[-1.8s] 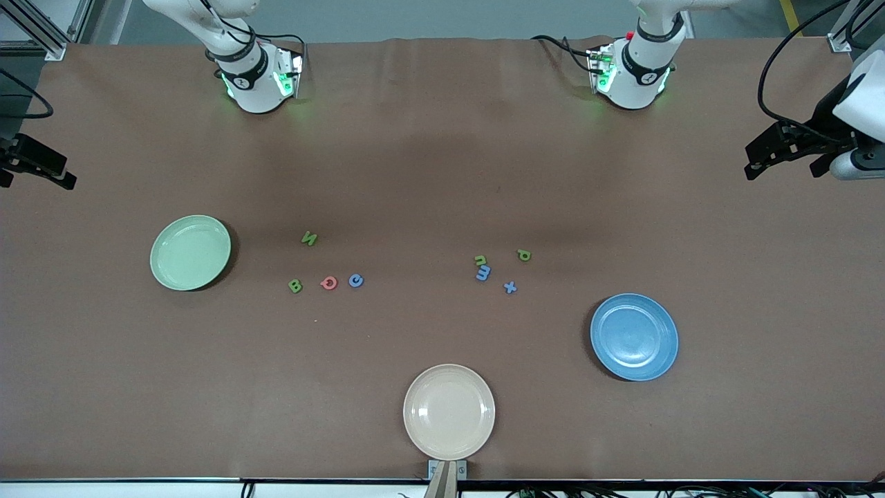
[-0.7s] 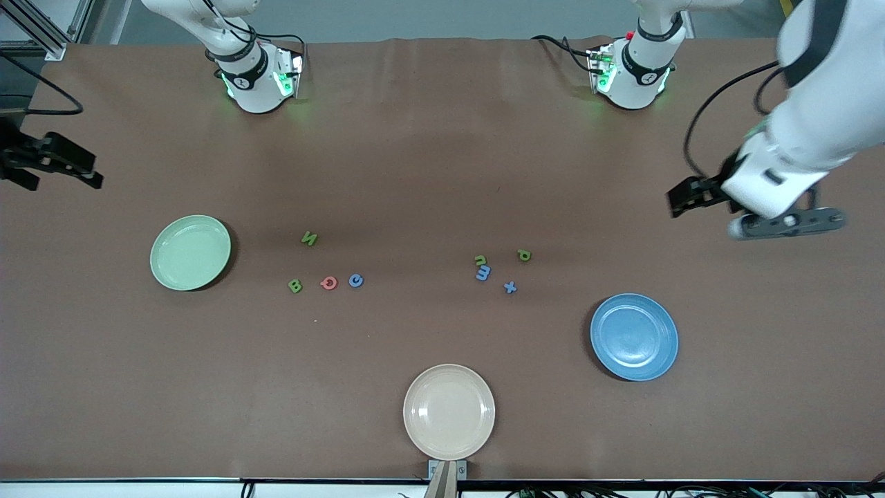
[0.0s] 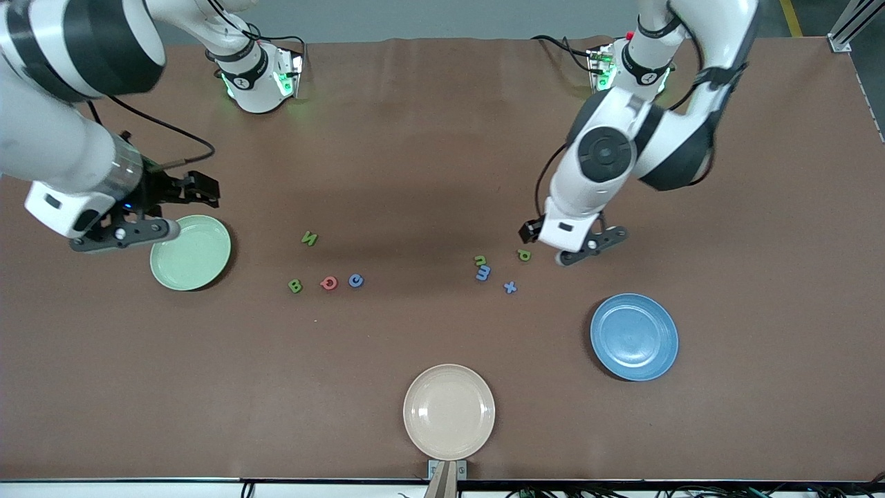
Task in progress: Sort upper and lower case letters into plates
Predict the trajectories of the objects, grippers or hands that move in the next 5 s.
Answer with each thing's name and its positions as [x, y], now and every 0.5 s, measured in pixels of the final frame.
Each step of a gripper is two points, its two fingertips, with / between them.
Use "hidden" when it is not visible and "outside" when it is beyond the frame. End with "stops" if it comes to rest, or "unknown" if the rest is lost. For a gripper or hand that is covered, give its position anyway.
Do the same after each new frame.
green letter B: [295, 286] [295, 286] [295, 286] [295, 286] hidden hidden hidden hidden hidden [191, 246] [203, 245]
green letter p: [524, 255] [524, 255] hidden hidden hidden hidden hidden hidden [644, 321] stops
robot's left gripper: [534, 239]/[572, 221] [510, 246]/[537, 227] [516, 258]/[534, 243] [520, 262]/[537, 249] [522, 260]/[531, 253] [539, 276]/[548, 269] [615, 308]/[624, 301] [648, 322]/[656, 315] [644, 333]/[666, 310] [582, 325]/[603, 298] [526, 300]/[549, 278]
robot's right gripper: [163, 212]/[215, 203] [228, 254]/[270, 242] [257, 276]/[289, 252] [272, 291]/[302, 268] [280, 295]/[304, 277] [285, 295]/[303, 281] [289, 293]/[297, 286] [265, 288]/[274, 281] [186, 249]/[196, 244] [182, 248]/[192, 243] [198, 248]/[207, 244]

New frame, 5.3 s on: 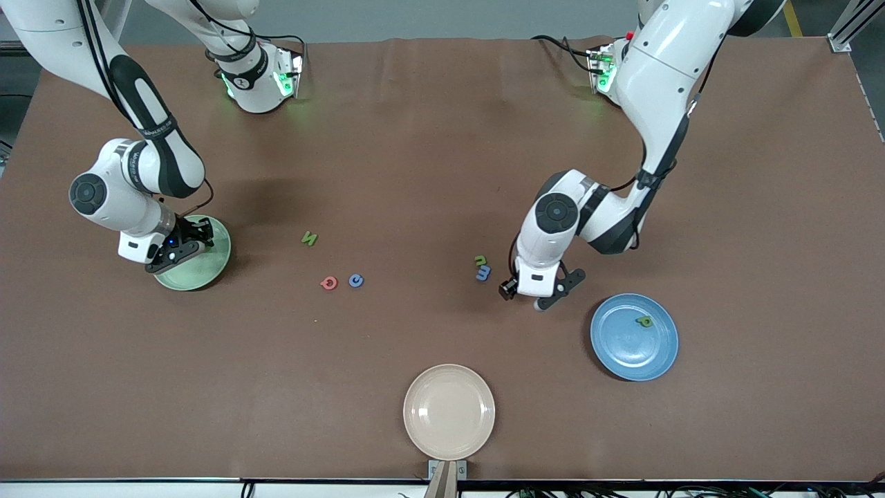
green letter N: [310, 238] [310, 238] [310, 238] [310, 238] hidden hidden [310, 239] [311, 241] hidden [173, 234] [184, 242]
robot's left gripper: [509, 296]/[530, 280] [500, 294]/[515, 283] [505, 293]/[513, 287] [547, 313]/[556, 306] [618, 325]/[628, 319] [605, 326]/[625, 313] [551, 315]/[578, 291] [491, 297]/[511, 272] [477, 295]/[491, 271] [471, 290]/[486, 267] [474, 288]/[483, 273]
robot's right gripper: [200, 248]/[210, 243] [194, 251]/[219, 238] [219, 239]/[252, 235] [276, 231]/[306, 243] [299, 233]/[327, 246] [304, 235]/[325, 244] [307, 238]/[320, 243] [307, 238]/[317, 243] [243, 232]/[255, 235] [170, 233]/[182, 234] [179, 241]/[191, 241]

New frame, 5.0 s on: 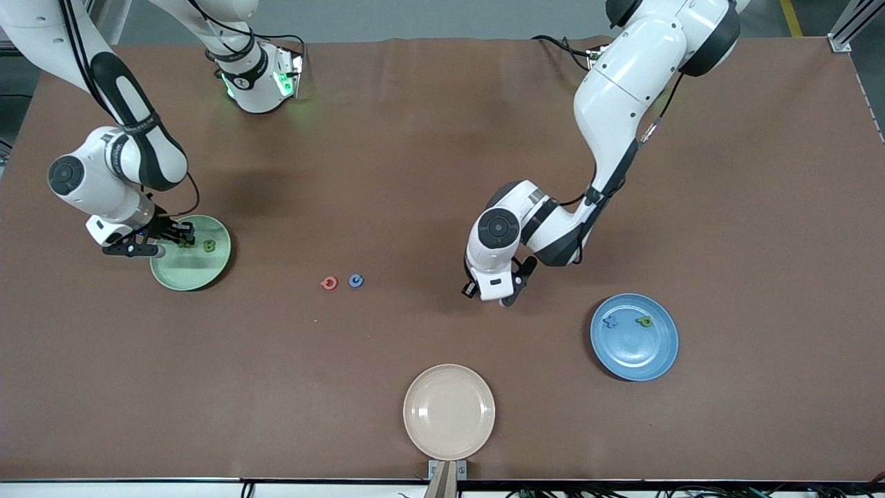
red letter Q: [329, 282] [329, 282] [329, 282] [329, 282] [329, 282] [329, 282] [329, 283] [325, 290] [322, 300] stops
robot's left gripper: [474, 288]/[483, 274] [486, 294]/[494, 282] [552, 316]/[561, 303] [625, 333]/[636, 321] [641, 337]/[658, 318] [604, 336]/[628, 306] [521, 306]/[543, 276] [487, 291]/[504, 264] [470, 270]/[485, 254] stops
robot's right gripper: [180, 241]/[192, 241] [174, 241]/[196, 240] [178, 229]/[215, 228] [270, 245]/[306, 248] [297, 269]/[330, 276] [309, 278]/[341, 285] [317, 279]/[340, 284] [323, 280]/[335, 283] [326, 281]/[331, 282] [323, 281]/[336, 284] [316, 287]/[330, 290]

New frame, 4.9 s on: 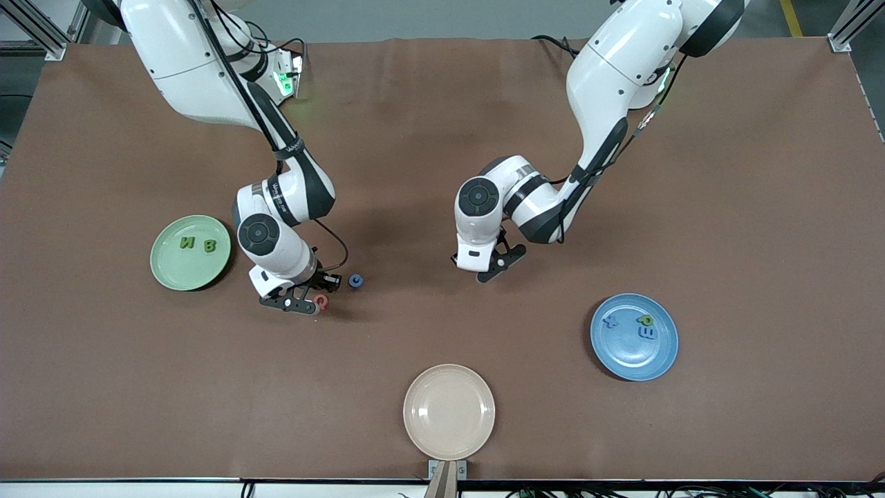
red letter Q: [321, 302] [319, 302] [319, 303] [319, 303] [318, 304] [318, 304] hidden [181, 255] [159, 251] [166, 260] [177, 266]
robot's left gripper: [470, 263]/[487, 251] [472, 263]/[487, 252] [476, 262]/[484, 256] [488, 277]/[496, 270] [561, 315]/[570, 308] [627, 331]/[636, 324] [638, 332]/[648, 324] [627, 340]/[656, 318] [662, 339]/[700, 313] [739, 307]/[788, 286] [782, 215]/[844, 204]
robot's right gripper: [316, 286]/[331, 289] [315, 293]/[330, 295] [315, 295]/[330, 298] [313, 297]/[329, 299] [311, 299]/[328, 302] [312, 301]/[327, 303] [308, 300]/[322, 302] [206, 268]/[222, 269] [139, 244]/[154, 243] [164, 262]/[178, 261] [170, 266]/[183, 264]

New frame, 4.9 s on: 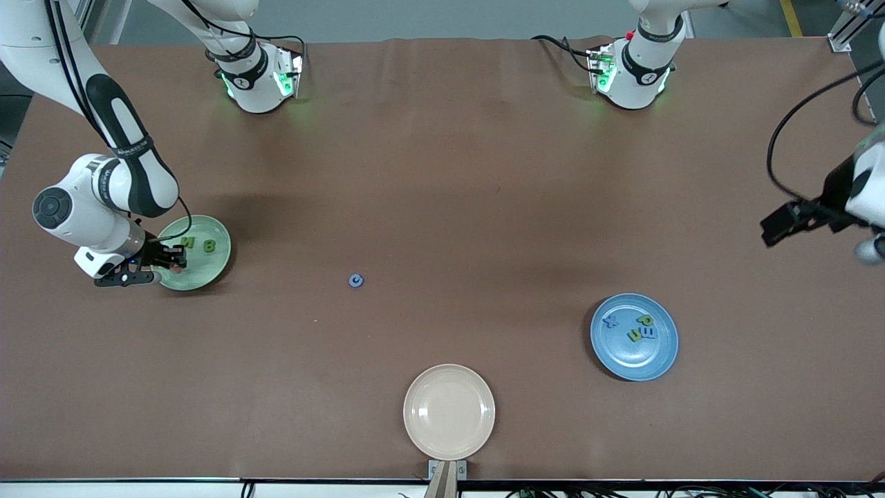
blue letter G: [355, 281] [355, 281] [355, 281] [355, 281] [355, 281] [355, 281] [355, 284] [353, 282] [281, 276] [208, 270] [182, 267]
robot's left gripper: [768, 242]/[828, 228] [777, 180]/[838, 173] [750, 174]/[810, 169] [745, 171]/[806, 166] stops
robot's right gripper: [169, 266]/[183, 264] [168, 264]/[197, 260] [236, 248]/[273, 253] [324, 252]/[356, 266] [338, 272]/[368, 287] [348, 275]/[368, 286] [353, 279]/[365, 285] [350, 276]/[361, 281] [254, 257]/[268, 261] [167, 261]/[181, 261] [185, 268]/[198, 267]

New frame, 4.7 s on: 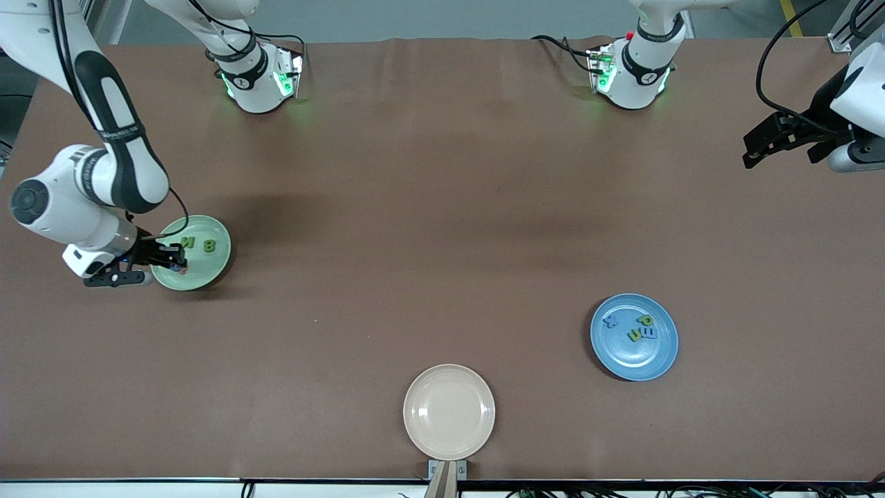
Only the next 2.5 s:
blue letter G: [176, 267] [187, 268] [198, 268] stops
robot's right gripper: [171, 265]/[184, 264] [189, 268]/[201, 266] [182, 262]/[208, 259] [140, 211]/[179, 208] [55, 152]/[109, 151] [14, 158]/[75, 158]

